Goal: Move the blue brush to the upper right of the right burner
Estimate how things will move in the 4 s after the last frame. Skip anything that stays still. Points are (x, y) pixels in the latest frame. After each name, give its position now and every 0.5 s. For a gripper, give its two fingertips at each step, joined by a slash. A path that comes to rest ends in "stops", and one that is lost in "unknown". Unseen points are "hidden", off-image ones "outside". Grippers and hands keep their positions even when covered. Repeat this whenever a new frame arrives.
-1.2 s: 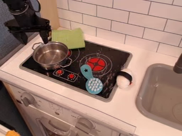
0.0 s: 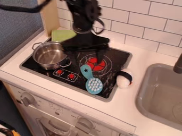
blue brush: (92, 80) (92, 80) (93, 80) (93, 79) (89, 68) (94, 59) (104, 51) (113, 45) (117, 51)
black gripper: (76, 66)/(99, 64) (82, 83)/(106, 82) (84, 88)/(106, 85) (84, 86)/(104, 83) (81, 73)/(100, 73) (86, 63)/(103, 66) (97, 55)/(112, 60) (106, 49)/(119, 56) (109, 54)/(122, 62)

